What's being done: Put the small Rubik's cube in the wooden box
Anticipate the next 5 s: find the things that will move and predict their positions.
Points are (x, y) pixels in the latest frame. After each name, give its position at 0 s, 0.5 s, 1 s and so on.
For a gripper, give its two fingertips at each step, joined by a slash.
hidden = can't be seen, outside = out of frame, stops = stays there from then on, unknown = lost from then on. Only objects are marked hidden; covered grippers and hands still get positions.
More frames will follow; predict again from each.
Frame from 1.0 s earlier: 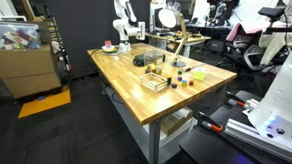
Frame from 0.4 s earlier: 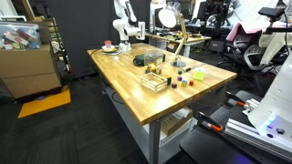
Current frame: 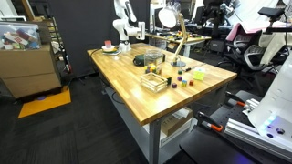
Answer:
gripper: (213, 34)/(200, 35) (213, 34)/(200, 35) (209, 47)/(195, 48) (206, 62)/(191, 62) (205, 62)/(190, 61) (206, 70)/(191, 71) (198, 75)/(183, 75) (197, 74)/(183, 75) (191, 79)/(178, 79) stops

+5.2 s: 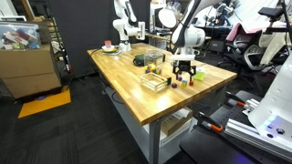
small Rubik's cube: (184, 83) (184, 83) (184, 83) (182, 81) (175, 72) (168, 71) (164, 74) (160, 78) (157, 81) stops
gripper: (190, 81)/(177, 79) (190, 82)/(178, 80) (188, 84)/(180, 83) (184, 82)/(179, 82) (178, 73)/(173, 73) (169, 71)/(164, 72) (163, 76)/(158, 77) (160, 79)/(156, 81) (159, 82)/(155, 84) (161, 78)/(153, 81) (169, 73)/(157, 76)

